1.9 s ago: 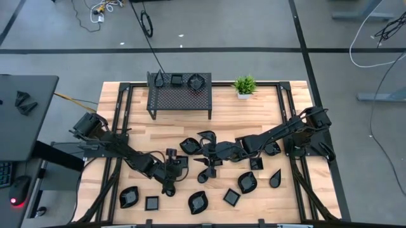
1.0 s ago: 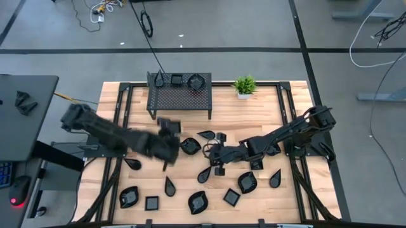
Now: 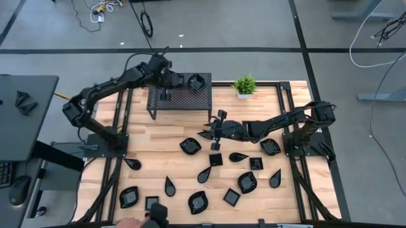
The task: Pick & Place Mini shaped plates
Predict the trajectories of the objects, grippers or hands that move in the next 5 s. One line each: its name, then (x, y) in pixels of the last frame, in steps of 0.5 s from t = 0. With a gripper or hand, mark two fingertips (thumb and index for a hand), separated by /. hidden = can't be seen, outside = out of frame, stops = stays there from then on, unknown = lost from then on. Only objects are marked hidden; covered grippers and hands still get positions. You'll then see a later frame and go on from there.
hand on the left: (142, 227)/(149, 217) (139, 226)/(146, 212) (138, 226)/(145, 210) (133, 227)/(139, 220) outside outside outside outside outside outside outside
robot's left gripper: (178, 83)/(178, 83) (175, 80)/(175, 80) (175, 79)/(175, 81) (177, 77)/(178, 82) (173, 82)/(174, 85) (178, 101)/(179, 101) (176, 123)/(176, 124) (168, 132)/(168, 132) (170, 146)/(170, 146) (172, 146)/(172, 146) (173, 144)/(173, 144)
robot's right gripper: (203, 130)/(204, 126) (203, 128)/(204, 124) (203, 128)/(204, 124) (203, 127)/(204, 123) (204, 127)/(205, 123) (209, 146)/(208, 142) (203, 154)/(203, 147) (193, 163)/(191, 156) (198, 155)/(193, 149) (198, 150)/(194, 148) (199, 150)/(195, 149)

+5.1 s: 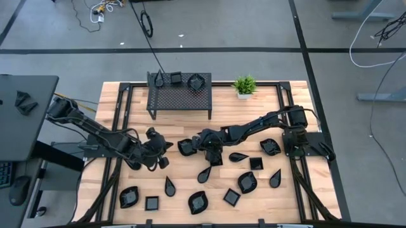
black leaf-shaped plate: (187, 147) (188, 145) (188, 143) (190, 132) (195, 93) (196, 81) stops
robot's left gripper: (173, 144)/(174, 144) (174, 144)/(175, 145) (175, 145)/(175, 146) (174, 144)/(174, 145) (174, 134)/(174, 134) (174, 130)/(175, 130) (176, 128)/(176, 128) (177, 129)/(177, 130) (177, 129)/(177, 130) stops
robot's right gripper: (199, 150)/(195, 149) (198, 151)/(196, 151) (192, 150)/(192, 149) (200, 149)/(200, 149) (197, 99)/(197, 99) (198, 89)/(198, 89) (199, 91)/(198, 89) (194, 92)/(193, 88) (197, 112)/(197, 111) (214, 135)/(215, 133) (214, 132)/(214, 131)

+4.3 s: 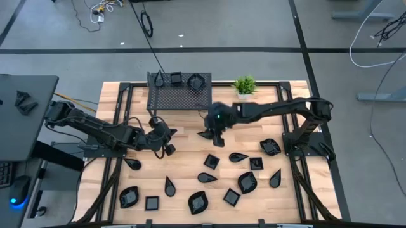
black teardrop plate: (207, 135) hidden hidden hidden (199, 131) (195, 131) (191, 132) (186, 133) (175, 135) (166, 136) (166, 136)
robot's left gripper: (177, 130)/(178, 131) (178, 132)/(178, 133) (176, 140)/(176, 141) (169, 145)/(170, 146) (174, 141)/(177, 143) (175, 141)/(178, 143) (178, 141)/(181, 144) (173, 146)/(176, 149) (164, 146)/(167, 149) (156, 144)/(159, 146) (163, 138)/(166, 139)
robot's right gripper: (205, 133)/(205, 133) (216, 130)/(217, 129) (207, 139)/(207, 139) (191, 147)/(191, 147) (197, 138)/(197, 138) (208, 139)/(210, 133) (202, 139)/(205, 131) (193, 142)/(195, 133) (183, 148)/(184, 139) (180, 149)/(181, 139) (198, 138)/(199, 131)

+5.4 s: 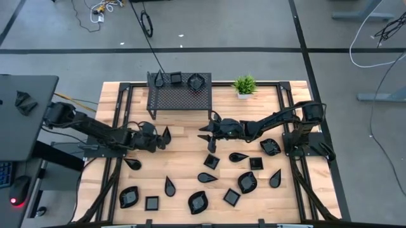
black teardrop plate: (166, 136) (166, 119) (165, 102) (165, 85) (161, 81) stops
robot's left gripper: (162, 136)/(165, 137) (163, 137)/(165, 138) (177, 137)/(177, 137) (160, 87)/(160, 87) (154, 78)/(154, 78) (155, 80)/(155, 80) (155, 79)/(158, 80) (157, 80)/(159, 81) (158, 83)/(159, 84) stops

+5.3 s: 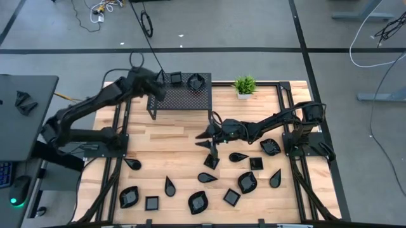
black teardrop plate: (238, 157) (238, 157) (238, 157) (237, 158) (237, 157) (227, 155) (215, 143) (211, 140) (209, 139) (200, 126) (180, 97)
robot's left gripper: (161, 84)/(162, 84) (168, 105)/(169, 105) (176, 115)/(176, 115) (177, 116)/(178, 116) (177, 116)/(178, 116) (192, 127)/(193, 128) (205, 136)/(207, 142) (208, 135)/(209, 139) (208, 136)/(208, 137) (206, 135)/(206, 135) (184, 100)/(184, 100)
robot's right gripper: (196, 145)/(196, 139) (213, 157)/(212, 150) (243, 171)/(240, 162) (243, 162)/(242, 155) (240, 161)/(239, 159) (223, 161)/(223, 161) (217, 142)/(216, 142) (216, 140)/(215, 140) (214, 140)/(213, 140) (207, 145)/(206, 142) (208, 142)/(209, 136)

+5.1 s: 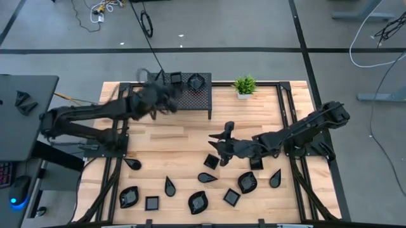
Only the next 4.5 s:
black teardrop plate: (176, 91) (167, 74) (159, 73) (160, 75) stops
robot's left gripper: (174, 87)/(175, 87) (159, 73)/(159, 73) (155, 73)/(155, 73) (158, 76)/(158, 76) (155, 76)/(156, 77) (154, 76)/(158, 77) (156, 77)/(156, 77) (157, 77)/(157, 77) stops
robot's right gripper: (208, 141)/(209, 135) (206, 135)/(207, 131) stops

